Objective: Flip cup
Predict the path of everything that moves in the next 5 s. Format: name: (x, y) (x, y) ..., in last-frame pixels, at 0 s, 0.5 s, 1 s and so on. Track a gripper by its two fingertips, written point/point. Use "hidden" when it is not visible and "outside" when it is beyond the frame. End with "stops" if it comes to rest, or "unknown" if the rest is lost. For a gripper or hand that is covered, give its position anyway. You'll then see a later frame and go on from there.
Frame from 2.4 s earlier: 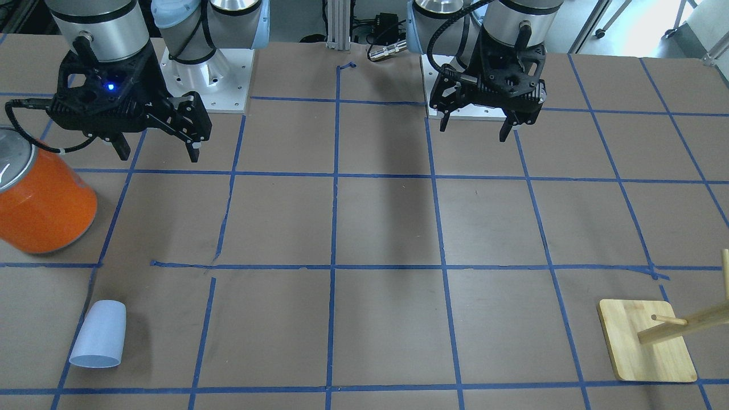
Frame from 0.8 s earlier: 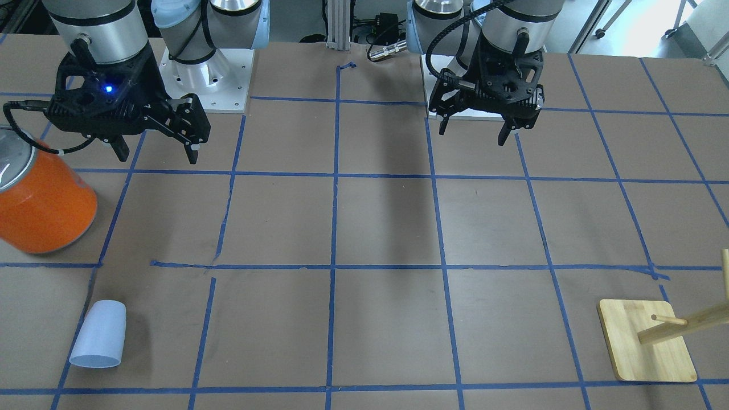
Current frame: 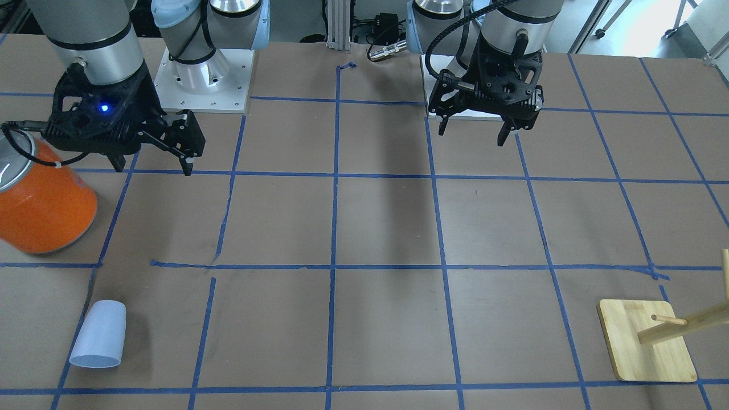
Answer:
light blue cup: (99, 335) (99, 335) (99, 335) (99, 335) (115, 335) (159, 336) (202, 338) (245, 334) (287, 322) (328, 310) (358, 299)
robot's right gripper: (182, 177)/(120, 172) (139, 246)/(80, 240) (97, 312)/(46, 302) (115, 336)/(70, 327) (119, 339)/(79, 331) (125, 338)/(87, 332) (203, 324)/(161, 334) (274, 302)/(242, 327) (315, 291)/(305, 325) (343, 303)/(343, 337) (355, 281)/(357, 314)

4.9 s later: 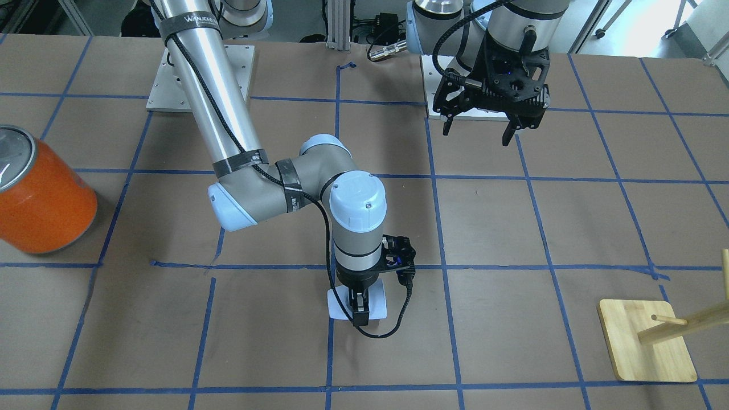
light blue cup: (358, 302) (359, 293) (360, 285) stops
robot's left gripper: (501, 143)/(447, 133) (500, 142)/(446, 133) (499, 143)/(445, 133) (499, 143)/(445, 133) (507, 148)/(453, 136) (540, 154)/(484, 149) (533, 161)/(484, 167) (504, 170)/(471, 195) (443, 207)/(432, 246) (387, 245)/(397, 288) (368, 266)/(381, 309)
robot's right gripper: (354, 288)/(356, 320) (357, 273)/(360, 305) (357, 267)/(360, 302) (349, 267)/(351, 305) (310, 266)/(302, 308) (240, 234)/(208, 277) (206, 203)/(147, 230) (192, 170)/(125, 182) (196, 158)/(132, 158) (194, 161)/(131, 155) (194, 166)/(131, 161)

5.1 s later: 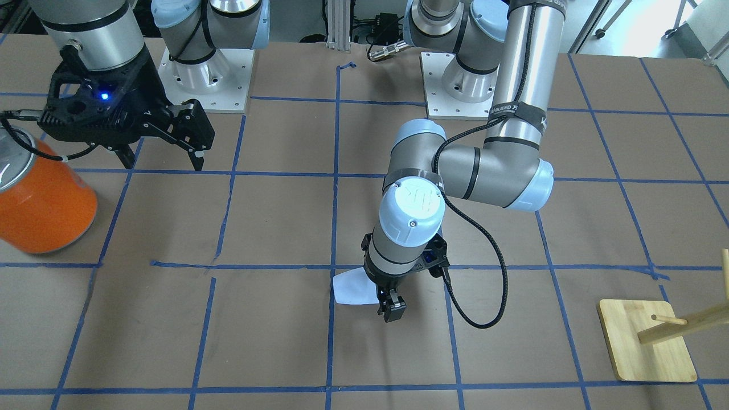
light blue cup: (362, 285) (361, 285) (361, 286) (360, 286) (359, 288) (359, 290) (393, 290) (439, 289) (495, 291) (560, 305) (606, 316)
robot's left gripper: (368, 268)/(381, 310) (358, 263)/(371, 303) (363, 261)/(373, 301) (371, 262)/(379, 300) (370, 270)/(377, 305) (380, 271)/(385, 307) (415, 271)/(416, 308) (472, 273)/(466, 311) (550, 283)/(530, 318) (601, 298)/(576, 333) (626, 294)/(601, 330)

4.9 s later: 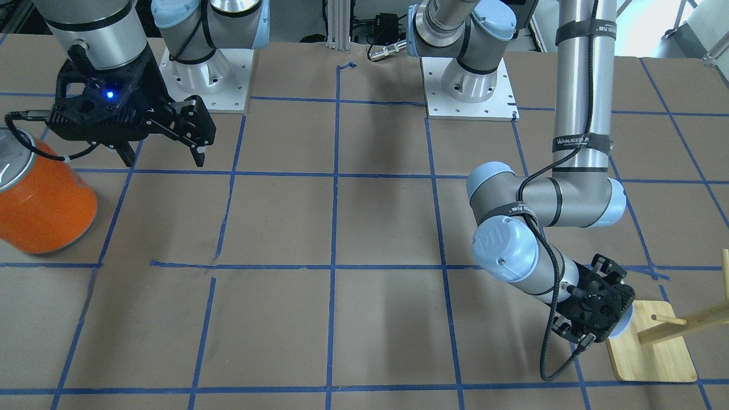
light blue cup: (607, 315) (604, 319) (602, 322) (593, 328) (578, 337) (564, 346) (556, 351) (558, 350) (554, 349) (547, 346) (539, 344)
robot's left gripper: (620, 295)/(595, 331) (632, 293)/(609, 330) (618, 301)/(598, 339) (573, 304)/(559, 344) (572, 302)/(562, 344) (570, 322)/(564, 366) (560, 334)/(558, 378) (559, 333)/(557, 377) (564, 328)/(562, 372) (551, 321)/(547, 369) (545, 321)/(537, 371)

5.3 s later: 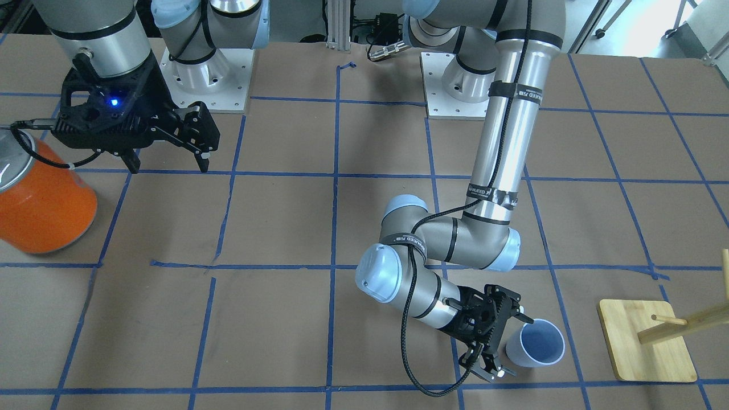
robot's left gripper: (532, 324)/(518, 372) (510, 318)/(484, 362) (521, 274)/(479, 312) (497, 204)/(451, 234) (507, 144)/(457, 165) (543, 143)/(491, 150) (555, 147)/(503, 153) (553, 164)/(501, 169) (542, 167)/(491, 170) stops

